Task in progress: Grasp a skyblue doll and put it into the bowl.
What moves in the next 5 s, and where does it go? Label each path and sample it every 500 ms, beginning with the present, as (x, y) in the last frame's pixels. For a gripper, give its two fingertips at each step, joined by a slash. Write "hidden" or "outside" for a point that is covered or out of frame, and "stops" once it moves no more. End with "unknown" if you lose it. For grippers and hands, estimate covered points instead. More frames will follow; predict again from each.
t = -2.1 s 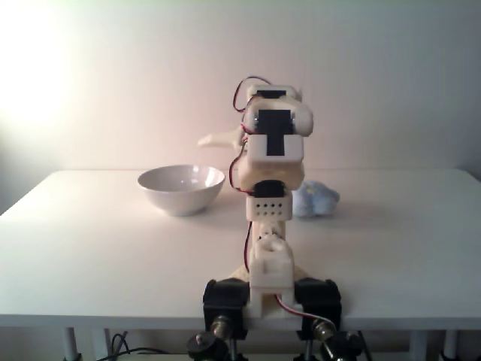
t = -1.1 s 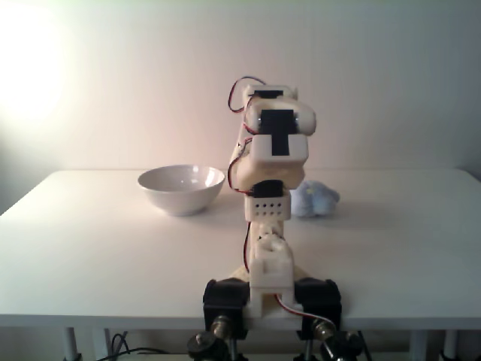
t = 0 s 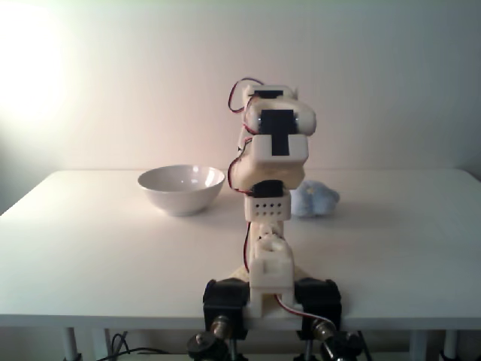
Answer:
white robot gripper: (266, 205)/(254, 202) (266, 205)/(254, 202) (266, 181)/(253, 179) (281, 154)/(270, 153) (308, 149)/(297, 149) (319, 140)/(306, 139) (326, 160)/(301, 156) (328, 180)/(291, 167) (331, 187)/(287, 170) (332, 196)/(289, 180) (328, 209)/(287, 192)

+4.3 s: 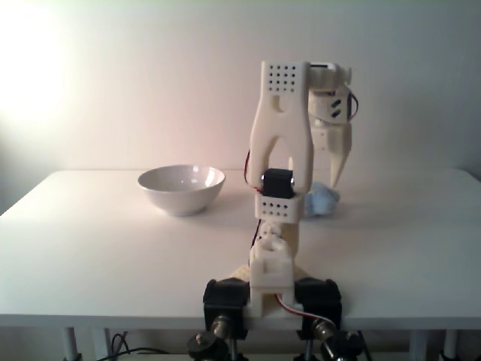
sky-blue plush doll: (314, 199) (313, 199) (307, 199) (305, 199) (304, 197) (307, 196) (318, 172) (309, 134) (274, 105) (237, 92) (204, 109)
white robot gripper: (333, 189)/(289, 173) (331, 206)/(289, 190) (323, 213)/(284, 196) (322, 215)/(284, 200) (317, 212)/(295, 206) (318, 209)/(304, 207) (328, 185)/(315, 185) (319, 148)/(306, 148) (282, 117)/(269, 116) (243, 102)/(228, 101) (208, 118)/(192, 118)

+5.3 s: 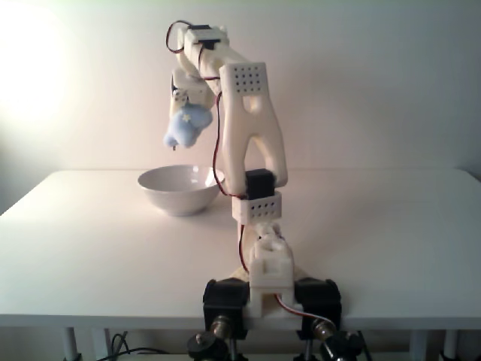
sky-blue plush doll: (188, 126) (190, 147) (185, 154) (183, 158) (189, 181) (194, 184) stops
white robot gripper: (190, 133)/(174, 134) (192, 154)/(176, 155) (187, 160)/(168, 160) (190, 160)/(158, 160) (198, 157)/(148, 151) (203, 138)/(143, 126) (237, 99)/(177, 81) (263, 78)/(205, 57) (270, 89)/(229, 76) (271, 111)/(253, 107) (271, 143)/(260, 141)

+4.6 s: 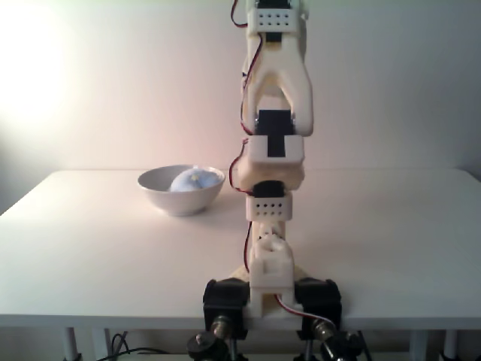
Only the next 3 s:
white robot gripper: (271, 117)/(259, 115) (271, 152)/(260, 151) (271, 188)/(260, 186) (271, 218)/(260, 217) (271, 241)/(260, 240) (271, 245)/(260, 244) (271, 245)/(260, 244)

